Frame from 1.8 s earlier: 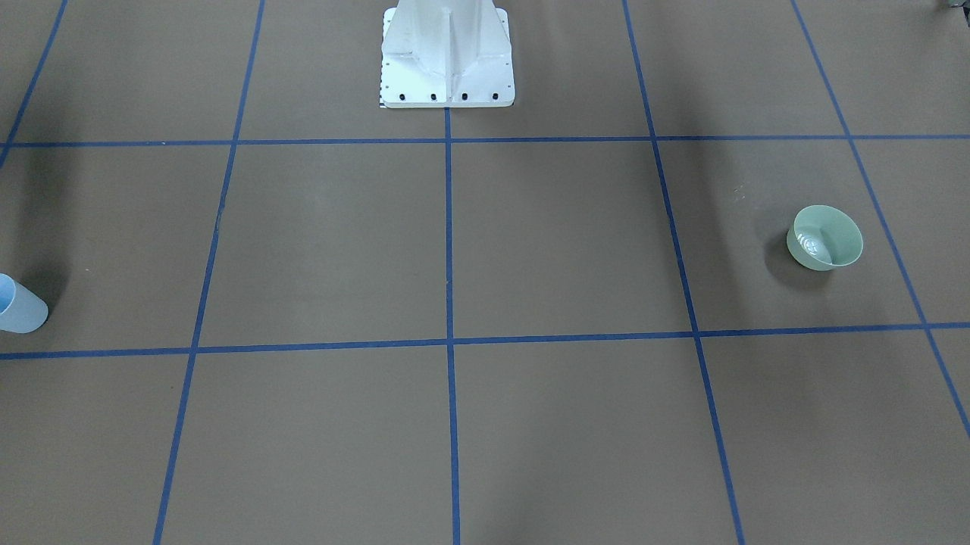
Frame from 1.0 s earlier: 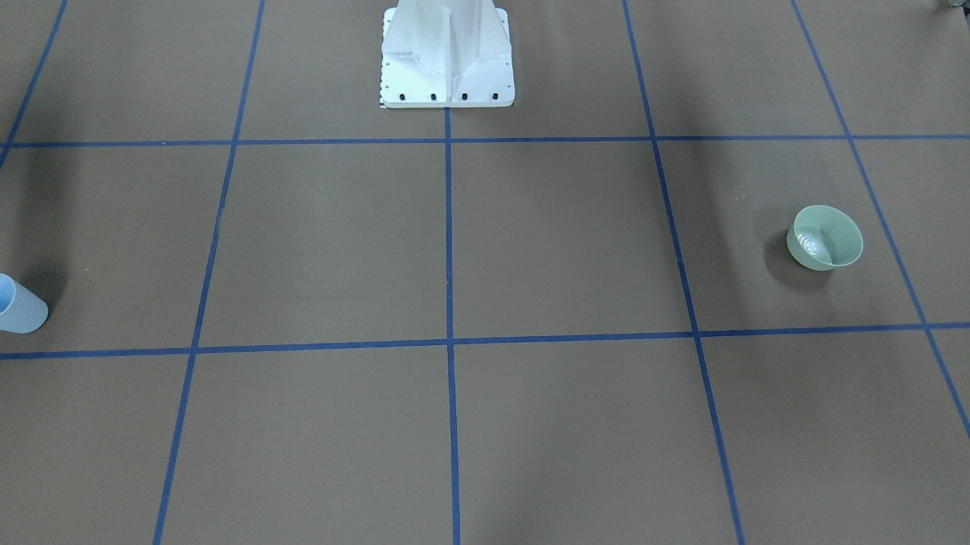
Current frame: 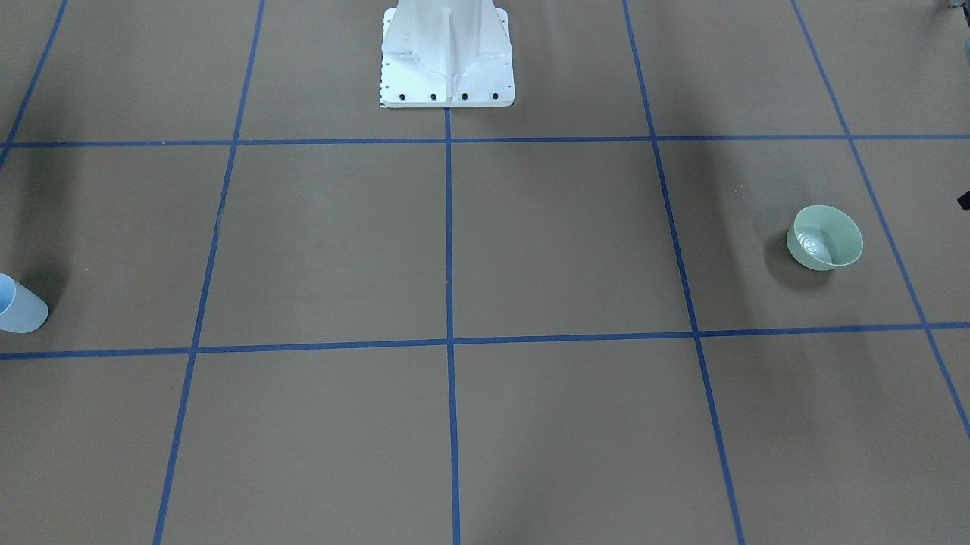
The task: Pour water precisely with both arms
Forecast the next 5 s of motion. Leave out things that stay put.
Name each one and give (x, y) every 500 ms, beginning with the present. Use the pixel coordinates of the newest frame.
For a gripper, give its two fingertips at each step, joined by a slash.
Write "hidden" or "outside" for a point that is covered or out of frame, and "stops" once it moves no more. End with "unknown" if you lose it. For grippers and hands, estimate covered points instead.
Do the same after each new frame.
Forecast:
pale green bowl: (824, 238) (824, 238) (824, 238) (824, 238) (825, 236) (826, 233) (815, 239) (709, 245) (563, 258) (477, 282) (452, 291)
robot's left gripper: outside/(964, 205) (946, 226)/(905, 227) (887, 232)/(846, 233) (863, 230)/(823, 231) (850, 233)/(825, 234) (843, 234)/(842, 234) (853, 236)/(852, 236) (754, 238)/(753, 238) (573, 245)/(571, 245) (495, 274)/(494, 275) (477, 284)/(474, 285)

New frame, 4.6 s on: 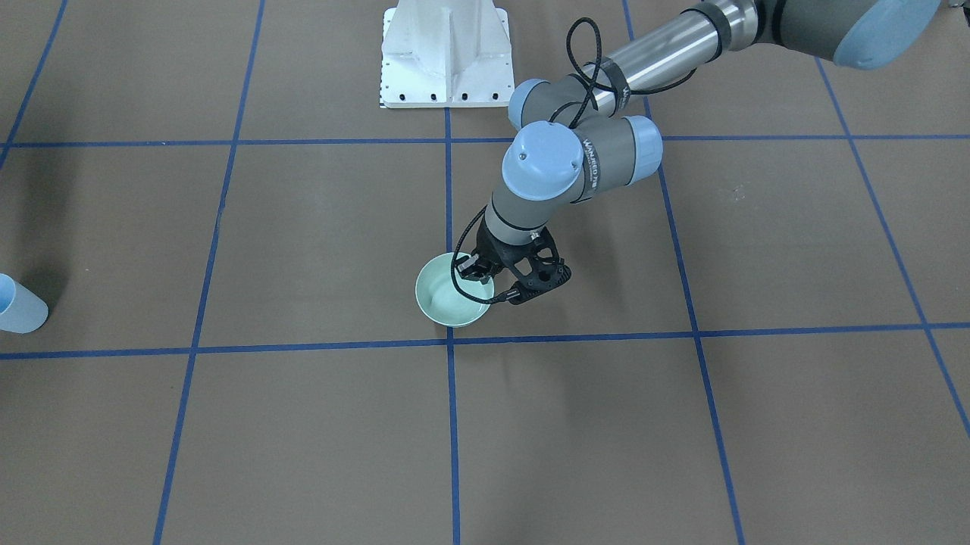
robot's left gripper: (486, 278)/(485, 278) (480, 283)/(469, 287) (500, 279)/(453, 296) (503, 282)/(453, 299) (511, 283)/(460, 301) (522, 278)/(472, 298) stops
robot's right gripper: outside outside outside outside outside (5, 223)/outside (30, 240)/outside (35, 254)/outside (38, 270)/outside (49, 283)/outside (58, 292)/outside

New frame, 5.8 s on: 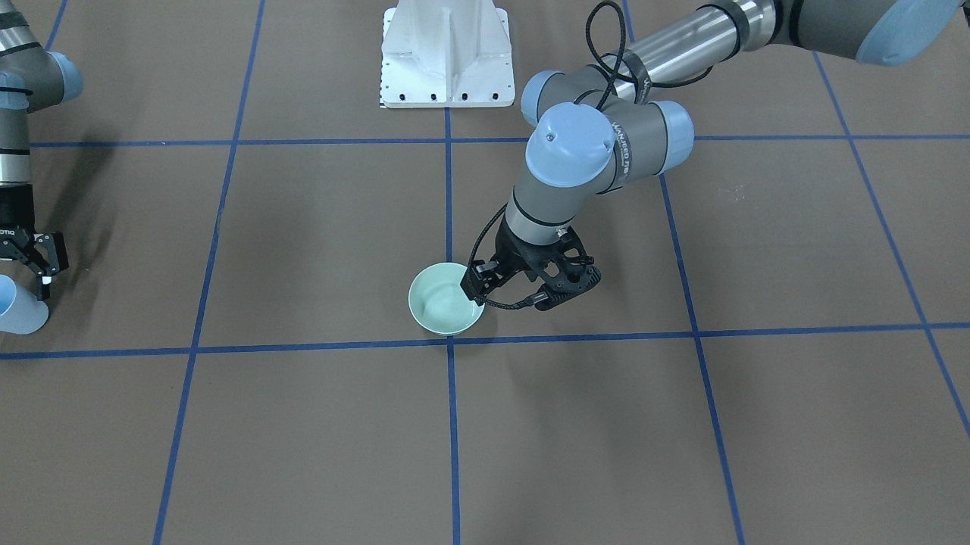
light blue cup: (15, 303) (14, 306) (12, 309) (11, 312) (6, 331) (61, 342) (135, 346) (226, 311) (318, 276) (383, 250) (383, 247)
robot's left gripper: (527, 278)/(479, 298) (528, 278)/(479, 299) (528, 278)/(479, 299) (527, 278)/(479, 298) (528, 278)/(479, 299) (539, 283)/(488, 303) (616, 280)/(561, 290) (696, 272)/(640, 275) (721, 265)/(665, 268) (727, 266)/(671, 268) (732, 266)/(676, 269)
robot's right gripper: (39, 299)/outside (37, 311)/outside (32, 318)/outside (29, 324)/outside (12, 339)/outside (53, 351)/outside (177, 344)/(122, 377) (310, 300)/(268, 334) (371, 273)/(338, 301) (395, 248)/(371, 271) (392, 247)/(374, 266)

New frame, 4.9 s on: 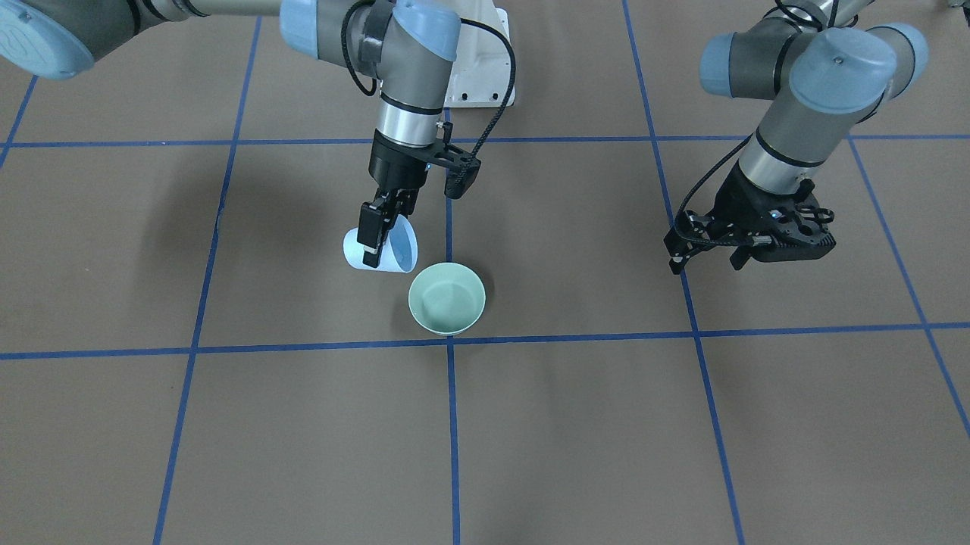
light blue cup: (382, 245) (386, 258) (390, 270) (399, 274) (403, 274) (403, 271) (398, 264) (394, 258) (283, 260) (169, 264) (75, 267)
robot's right gripper: (390, 246)/(371, 265) (397, 258)/(383, 276) (393, 269)/(382, 286) (400, 276)/(395, 289) (402, 277)/(397, 289) (418, 275)/(410, 287) (435, 283)/(412, 294) (411, 267)/(369, 278) (307, 254)/(249, 260) (141, 269)/(81, 258) (101, 289)/(52, 276)

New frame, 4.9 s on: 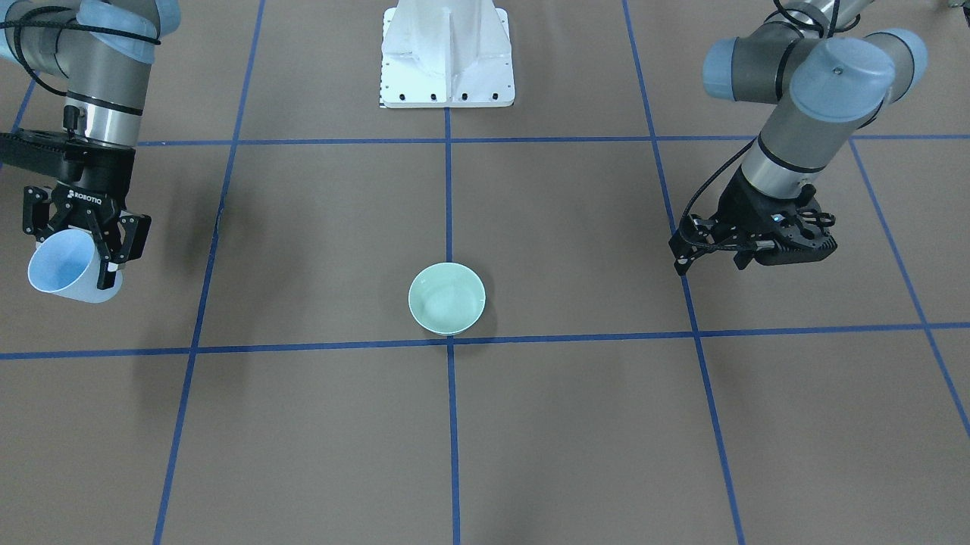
light blue cup: (73, 266) (86, 269) (106, 271) (132, 271) (135, 270) (138, 270) stops
robot's left gripper: (735, 266)/(680, 270) (734, 265)/(680, 270) (734, 265)/(679, 270) (734, 266)/(680, 271) (734, 266)/(680, 271) (734, 266)/(680, 271) (734, 266)/(680, 271) (734, 266)/(680, 271) (734, 266)/(680, 272) (717, 267)/(663, 273) (629, 276)/(575, 285)
robot's right gripper: (101, 286)/(51, 271) (105, 290)/(58, 279) (134, 289)/(88, 278) (157, 288)/(113, 278) (159, 287)/(116, 278) (160, 288)/(117, 279) (166, 286)/(118, 276) (173, 278)/(114, 267) (163, 256)/(100, 247) (122, 261)/(47, 254) (39, 304)/outside

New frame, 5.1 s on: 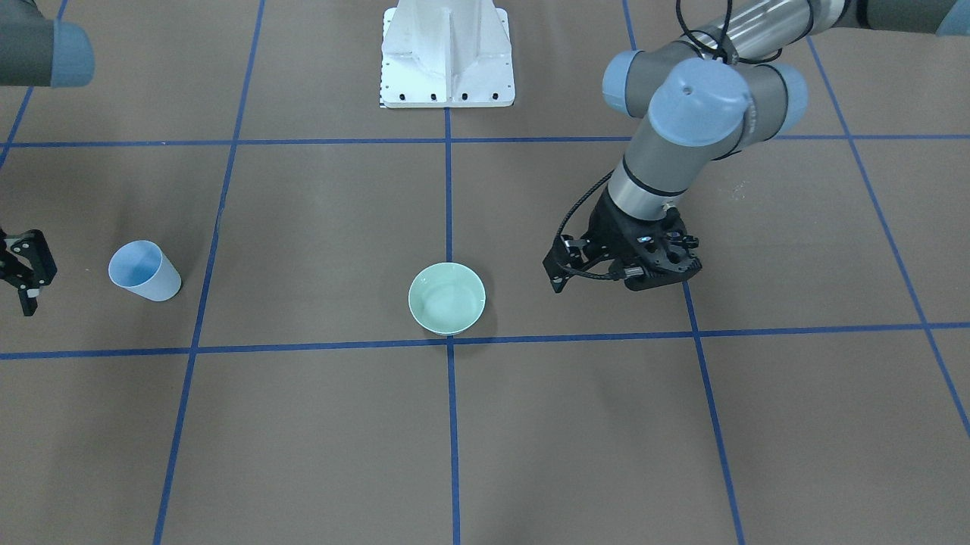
pale green bowl: (447, 298) (447, 298) (447, 298) (453, 296) (461, 293) (497, 282) (628, 243) (709, 218) (740, 223) (742, 236) (740, 241)
robot's left gripper: (614, 276)/(561, 286) (526, 268)/(474, 278) (497, 283)/(448, 292) (492, 292)/(457, 299) (478, 299)/(477, 299) (525, 279)/(524, 279) (661, 243)/(660, 243) (737, 221)/(736, 221) (771, 226)/(770, 226) (765, 240)/(760, 240) (787, 236)/(748, 235)
robot's right gripper: (28, 309)/outside outside outside outside outside outside outside stops

